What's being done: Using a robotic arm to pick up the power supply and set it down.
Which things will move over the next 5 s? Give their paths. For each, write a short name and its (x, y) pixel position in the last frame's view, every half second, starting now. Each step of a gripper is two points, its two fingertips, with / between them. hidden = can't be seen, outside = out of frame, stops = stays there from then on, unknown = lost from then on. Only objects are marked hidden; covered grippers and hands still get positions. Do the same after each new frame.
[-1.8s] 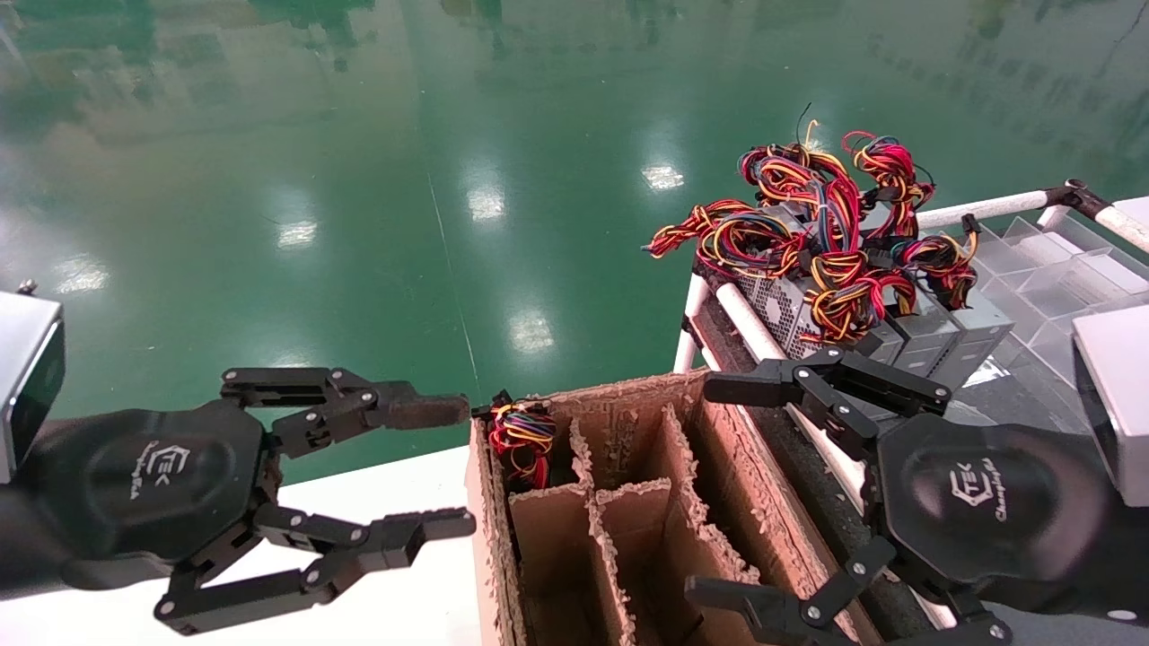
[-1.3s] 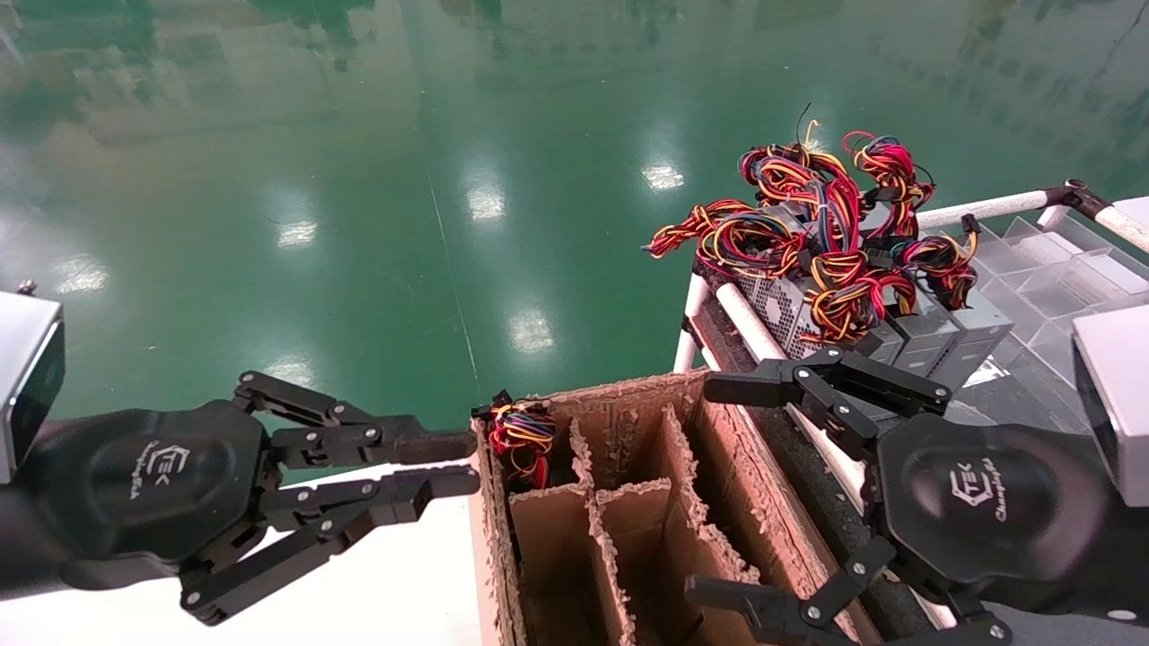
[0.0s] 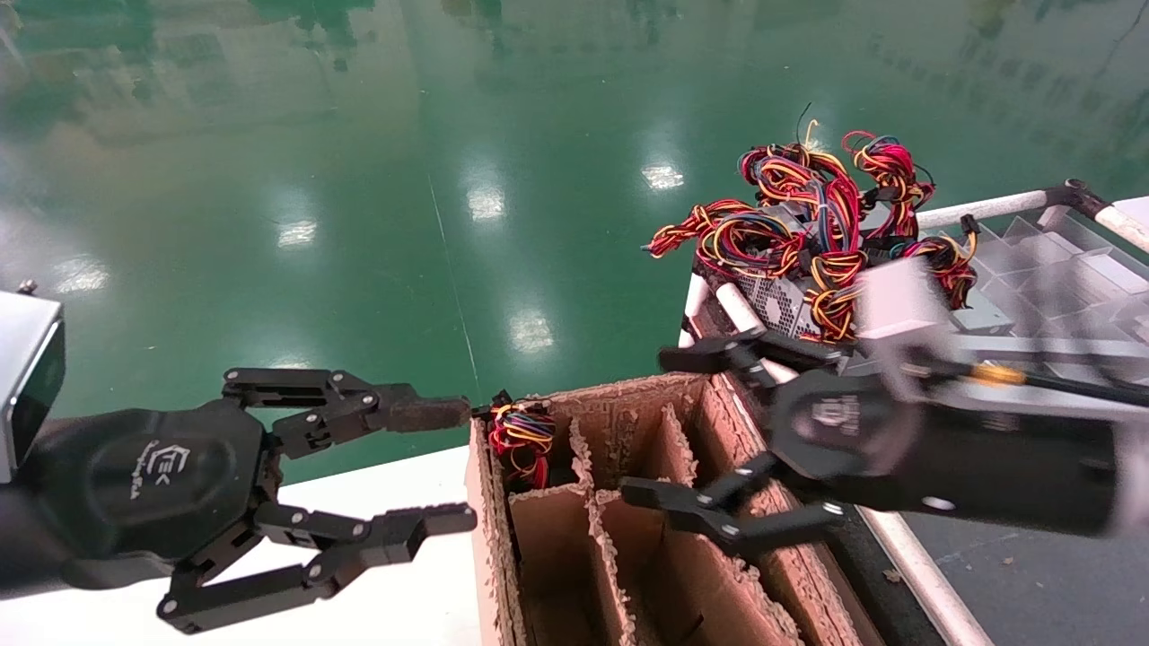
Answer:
gray power supply with colored cables: (535, 474) (535, 474) (535, 474) (535, 474) (535, 474) (548, 435) (615, 352) (753, 275) (894, 332) (985, 381) (955, 398)
robot's left gripper: (477, 499)/(473, 432) (461, 550)/(455, 394) (446, 575)/(441, 379) stops
robot's right gripper: (643, 490)/(665, 390) (560, 468)/(586, 391) (530, 464)/(552, 391) (525, 461)/(537, 405) (529, 446)/(534, 424) (544, 384)/(546, 375) (642, 208)/(646, 198) (855, 111)/(861, 101) (1051, 162)/(1058, 152) (1141, 230)/(1147, 221) (1030, 284)/(1035, 277)

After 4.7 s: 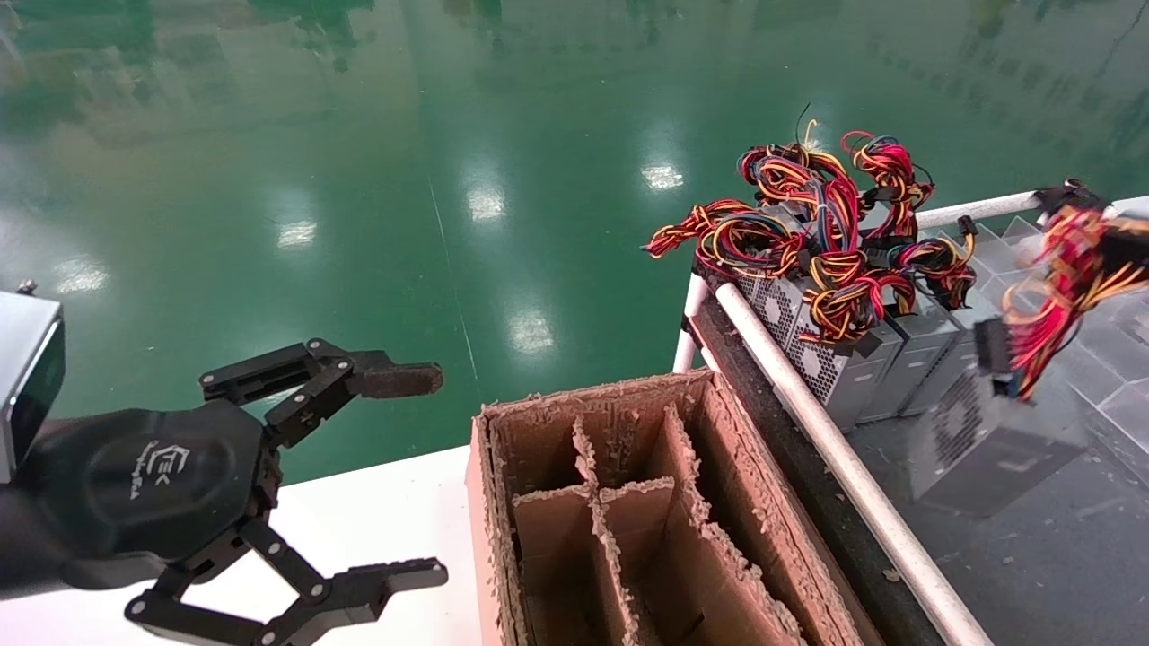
gray power supply with colored cables: (1009, 398) (919, 398) (901, 395) (890, 391) stops
robot's right gripper: (1104, 263)/(1110, 255) (993, 276)/(999, 268) (957, 261)/(962, 253) (964, 249)/(976, 232) (949, 238)/(975, 200) (885, 308)/(915, 237) (822, 394)/(844, 294) (760, 508)/(771, 376) (723, 611)/(724, 446) (725, 603)/(727, 441) (727, 597)/(730, 437)

